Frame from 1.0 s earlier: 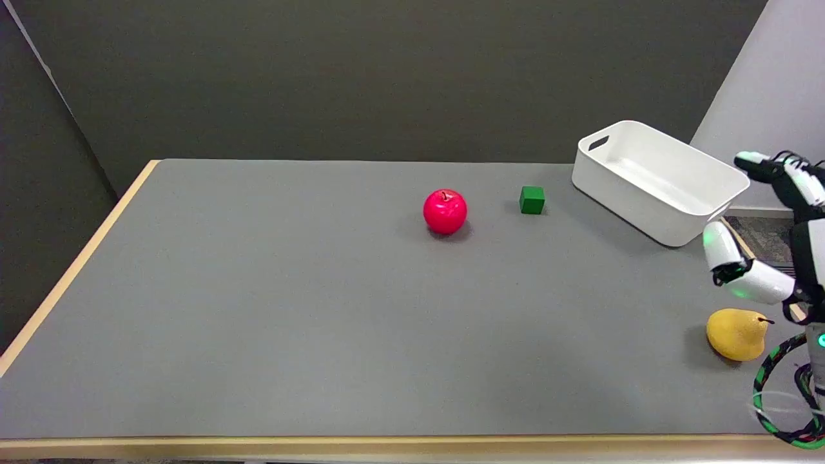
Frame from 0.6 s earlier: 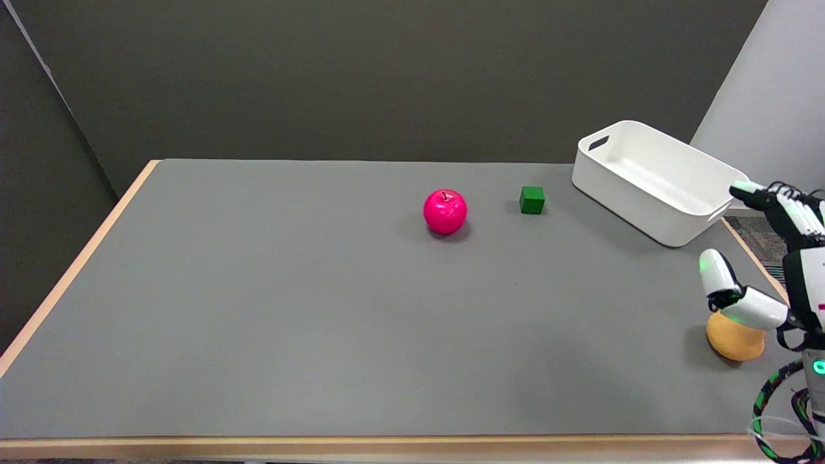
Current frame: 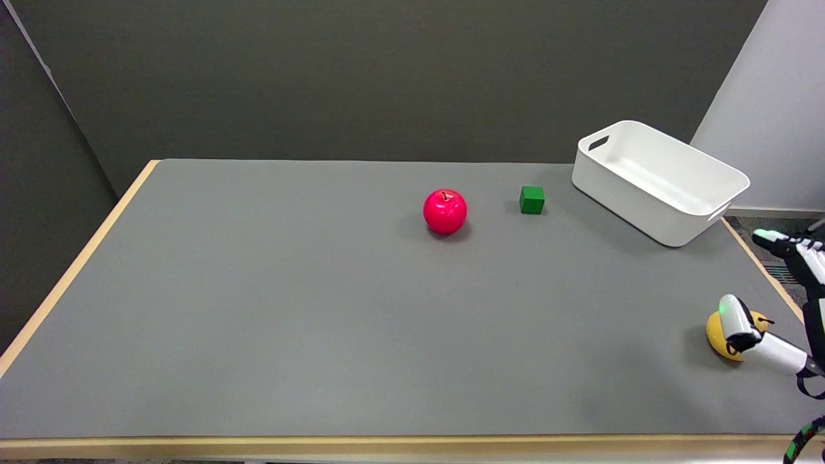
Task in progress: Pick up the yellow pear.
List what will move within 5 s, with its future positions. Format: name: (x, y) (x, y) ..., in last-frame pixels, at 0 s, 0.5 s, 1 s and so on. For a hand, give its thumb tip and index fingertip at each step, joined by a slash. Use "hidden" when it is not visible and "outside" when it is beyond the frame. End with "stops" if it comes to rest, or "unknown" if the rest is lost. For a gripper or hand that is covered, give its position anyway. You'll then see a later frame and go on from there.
five-fingered robot hand: (727, 299)/(757, 235) (722, 322)/(751, 258) (724, 327)/(758, 268) (717, 326)/(751, 272) (722, 323)/(754, 275) (747, 321)/(773, 281) (758, 318)/(775, 289) (776, 310)/(779, 281) (789, 307)/(784, 282) (779, 306)/(773, 280) (763, 301)/(755, 274)

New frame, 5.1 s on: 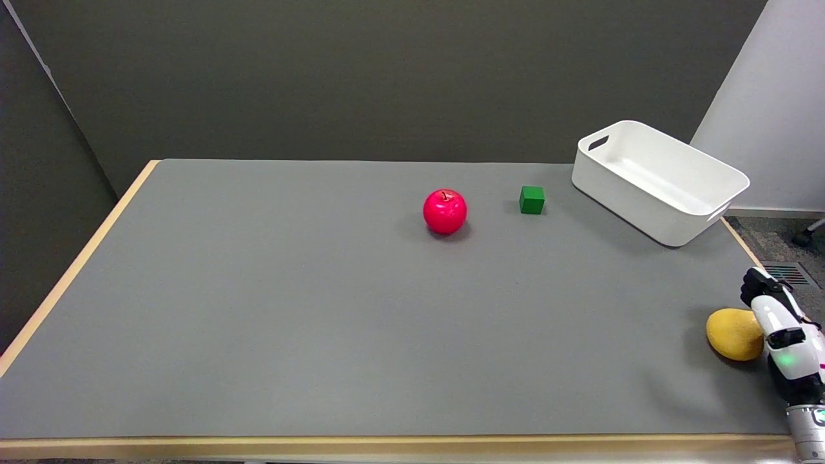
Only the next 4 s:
yellow pear: (737, 334) (737, 334) (736, 332) (734, 331) (734, 328) (744, 328) (747, 321) (740, 293) (728, 255)
five-fingered robot hand: (759, 300)/(751, 272) (749, 303)/(746, 273) (733, 308)/(737, 272) (718, 313)/(728, 271) (707, 311)/(722, 275) (711, 303)/(732, 286) (718, 297)/(734, 274) (715, 268)/(732, 244) (705, 231)/(724, 205)

